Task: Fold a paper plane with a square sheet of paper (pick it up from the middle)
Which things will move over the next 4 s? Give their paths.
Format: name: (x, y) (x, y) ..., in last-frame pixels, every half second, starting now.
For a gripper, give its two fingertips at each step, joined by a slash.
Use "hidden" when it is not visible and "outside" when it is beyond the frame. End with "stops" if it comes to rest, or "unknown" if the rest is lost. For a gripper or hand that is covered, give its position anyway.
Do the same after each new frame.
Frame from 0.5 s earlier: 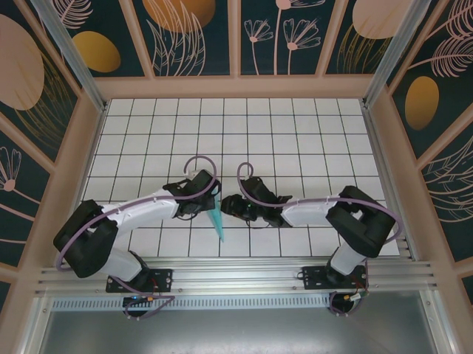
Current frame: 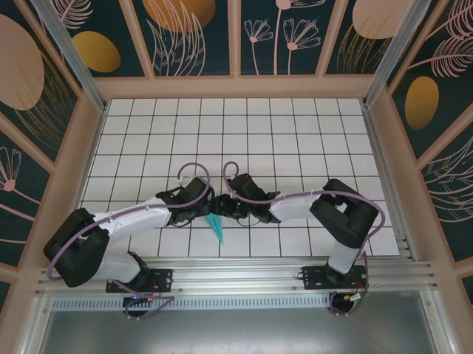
teal paper plane: (214, 212) (214, 212) (214, 212) (227, 200) (234, 192) stops
robot's left gripper: (199, 206)/(199, 205) (199, 205)/(200, 205) (199, 205)/(199, 205) (194, 191)/(207, 187) (186, 194)/(200, 191) (183, 193)/(197, 189) (161, 186)/(181, 178) (117, 183)/(143, 171) (122, 170)/(148, 163)
robot's right gripper: (210, 208)/(219, 210) (208, 217)/(217, 218) (212, 220)/(215, 220) (228, 200)/(230, 200) (235, 197)/(240, 197) (233, 196)/(242, 196) (243, 164)/(260, 165) (331, 169)/(354, 177) (318, 160)/(339, 162)

